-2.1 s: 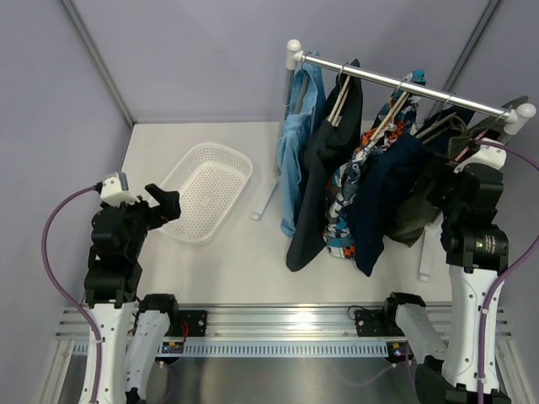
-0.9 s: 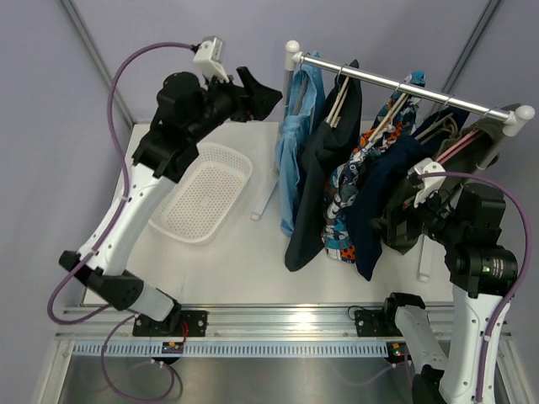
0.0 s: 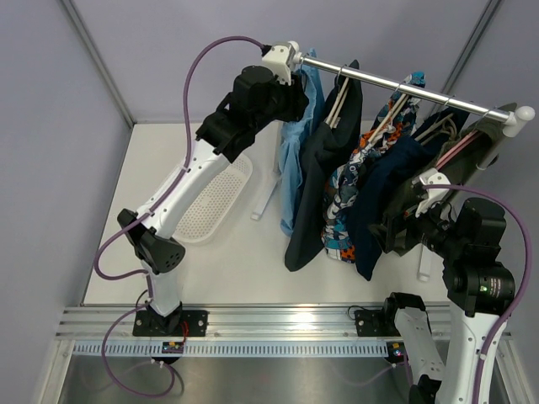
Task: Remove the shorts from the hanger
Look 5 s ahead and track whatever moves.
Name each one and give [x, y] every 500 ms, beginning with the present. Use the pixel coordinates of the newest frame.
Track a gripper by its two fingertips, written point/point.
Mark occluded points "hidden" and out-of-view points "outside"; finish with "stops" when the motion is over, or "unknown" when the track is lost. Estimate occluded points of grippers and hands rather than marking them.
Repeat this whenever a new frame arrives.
light blue shorts: [299, 140] [299, 131] [297, 133] [291, 145] [275, 174] [265, 190] [261, 206] [258, 216] [254, 218] [251, 217] [249, 213]
grey-brown hanger: [302, 94] [303, 89] [300, 91] [293, 106] [272, 137] [258, 156] [255, 175] [251, 182] [245, 183] [240, 185] [234, 188]
robot's left gripper: [294, 98]/[307, 100] [296, 103]/[298, 103] [295, 102]/[296, 102] [288, 114]/[288, 114] [266, 144]/[267, 144] [252, 166]/[252, 166] [251, 187]/[251, 188] [249, 191]/[249, 191] [245, 193]/[246, 193] [242, 195]/[242, 195] [234, 204]/[234, 204]
robot's right gripper: [369, 224]/[398, 207] [369, 222]/[398, 206] [370, 217]/[399, 200] [365, 217]/[392, 198] [385, 194]/[420, 186] [379, 211]/[414, 186] [322, 175]/[337, 149] [248, 179]/[270, 165] [255, 167]/[267, 160] [256, 165]/[257, 164] [271, 137]/[271, 137]

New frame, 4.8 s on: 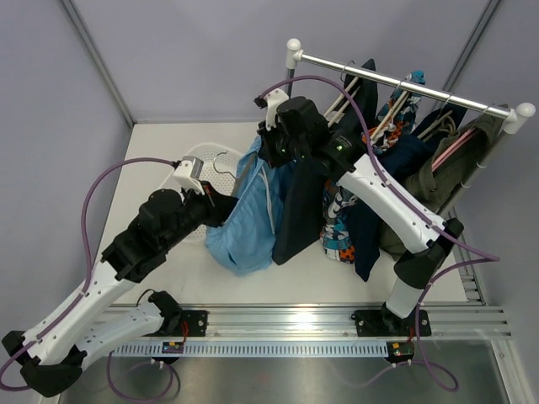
light blue shorts: [249, 214] [247, 213] [246, 216] [249, 221] [255, 227] [258, 232] [253, 237] [251, 243] [247, 248] [252, 245] [256, 241]
grey-brown hanger: [235, 188] [234, 189] [237, 192] [238, 193] [241, 180] [238, 160] [233, 145] [241, 148] [246, 141] [235, 155] [245, 172]
robot's left gripper: [237, 199]/[238, 199] [228, 211]/[228, 211] [232, 216]/[232, 216] [228, 220]/[228, 221] [235, 205]/[235, 205] [238, 177]/[239, 177] [227, 160]/[228, 160] [239, 161]/[239, 161] [244, 151]/[245, 151] [225, 169]/[225, 169] [233, 195]/[233, 195]
robot's right gripper: [262, 153]/[262, 153] [277, 133]/[277, 133] [281, 122]/[281, 122] [288, 136]/[288, 136] [290, 159]/[290, 159] [277, 192]/[277, 192] [267, 215]/[267, 215] [261, 229]/[261, 229] [250, 235]/[250, 235] [268, 231]/[272, 219] [292, 208]/[292, 178]

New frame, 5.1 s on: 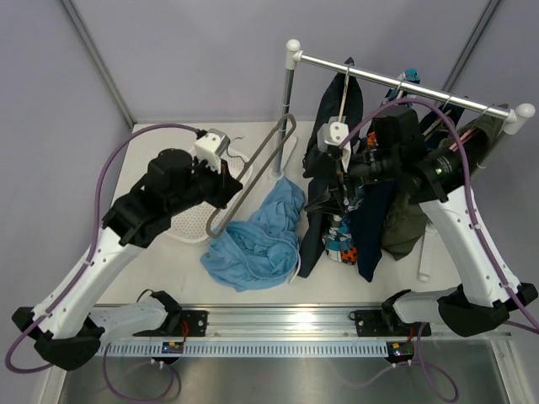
light blue shorts: [257, 240] [257, 240] [257, 240] [257, 240] [257, 240] [257, 240] [257, 240] [258, 241] [258, 241] [250, 223] [216, 171]
grey-brown hanger: [251, 175] [282, 133] [308, 104] [319, 90] [319, 90] [305, 102] [308, 102] [307, 104] [310, 101] [310, 104] [312, 106]
robot's left gripper: [241, 185]/[241, 185] [277, 140]/[278, 140] [298, 113]/[299, 114] [311, 99]/[312, 99] [308, 99]/[319, 103] [262, 110]/[293, 122] [242, 222]/[265, 240] [257, 223]/[276, 244] [265, 238]/[265, 238] [251, 190]/[252, 190] [179, 90]/[180, 90]
robot's right gripper: [304, 207]/[303, 176] [325, 201]/[329, 175] [326, 203]/[331, 179] [324, 210]/[329, 187] [324, 213]/[329, 190] [326, 216]/[332, 193] [330, 224]/[338, 201] [331, 230]/[338, 207] [332, 235]/[339, 212] [334, 229]/[340, 203] [332, 225]/[338, 199]

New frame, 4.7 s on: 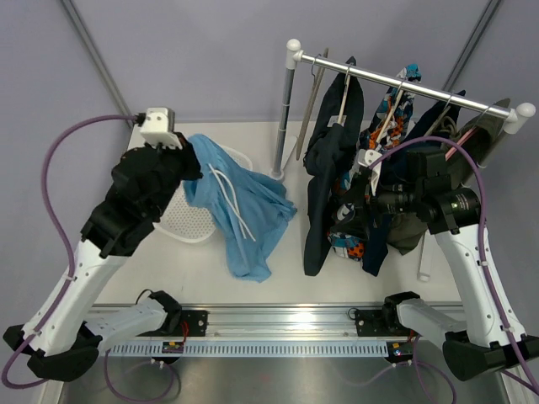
light blue shorts: [238, 203] [196, 142] [183, 135] [186, 152] [207, 187] [214, 194] stops
robot's left gripper: [200, 145]/[201, 145] [166, 50]/[167, 49] [136, 27]/[138, 27] [145, 54]/[146, 54] [199, 172]/[221, 174] [190, 161]/[220, 159] [205, 193]/[228, 191] stops
robot's right gripper: [333, 227]/[340, 201] [331, 224]/[338, 198] [330, 224]/[337, 199] [329, 224]/[335, 199] [330, 226]/[336, 201] [339, 226]/[345, 199] [339, 139]/[359, 128] [331, 108]/[349, 111] [335, 105]/[349, 108] [339, 107]/[340, 108] [345, 99]/[345, 99]

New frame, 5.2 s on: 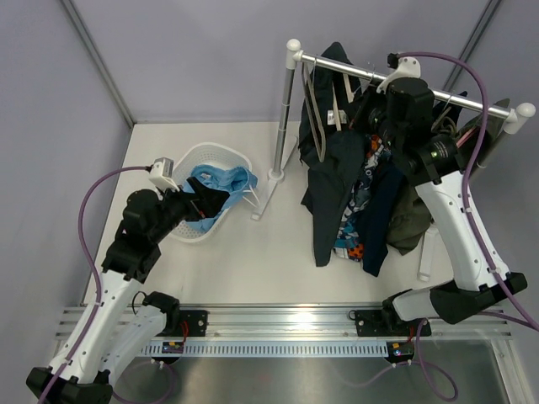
grey-brown hanger: [314, 109] [312, 114] [309, 110] [307, 104] [307, 99] [307, 103] [309, 106] [305, 102] [306, 104] [308, 106] [310, 108]
dark grey shorts: [333, 153] [333, 186] [332, 214] [331, 235] [329, 238] [327, 238] [326, 233] [321, 236] stops
cream hanger: [342, 100] [334, 144] [327, 189] [322, 228] [311, 231] [307, 226] [310, 220] [303, 212] [278, 197] [269, 187] [263, 177]
robot's left gripper: [205, 195]/[227, 193] [211, 196]/[232, 193] [224, 199]/[245, 199] [252, 208]/[274, 215] [276, 206]/[296, 213] [278, 210]/[279, 210] [250, 191]/[250, 191] [262, 218]/[272, 221] [254, 209]/[273, 227] [293, 224]/[307, 240] [315, 246]/[316, 248]
robot's right gripper: [348, 107]/[348, 107] [348, 148]/[348, 148] [339, 189]/[339, 189] [336, 231]/[336, 231] [322, 233]/[322, 233] [322, 228]/[322, 228] [329, 227]/[329, 227] [313, 216]/[313, 216] [287, 198]/[287, 198] [282, 191]/[282, 191] [280, 174]/[280, 174]

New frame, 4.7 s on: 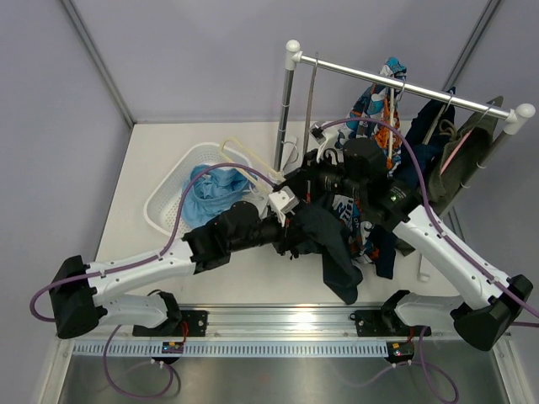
dark grey shorts: [318, 233] [317, 236] [315, 240] [310, 244] [303, 246] stops
cream hanger: [268, 184] [259, 170] [248, 158] [253, 151] [306, 177] [352, 222] [358, 223] [348, 188] [339, 145] [340, 115] [345, 113]
robot's left gripper: [309, 234]/[311, 235] [308, 252]/[309, 253] [302, 260]/[303, 261] [293, 256]/[294, 258] [234, 224]/[260, 243] [230, 222]/[257, 239] [227, 220]/[255, 237] [227, 220]/[255, 237] [224, 220]/[251, 236] [227, 222]/[254, 238] [228, 222]/[255, 239]
robot's right gripper: [282, 185]/[282, 185] [275, 168]/[275, 168] [257, 160]/[257, 160] [250, 147]/[250, 147] [322, 171]/[322, 171] [358, 221]/[358, 221] [364, 220]/[364, 220] [348, 183]/[348, 183] [344, 140]/[344, 140] [346, 100]/[346, 100] [344, 102]/[344, 102]

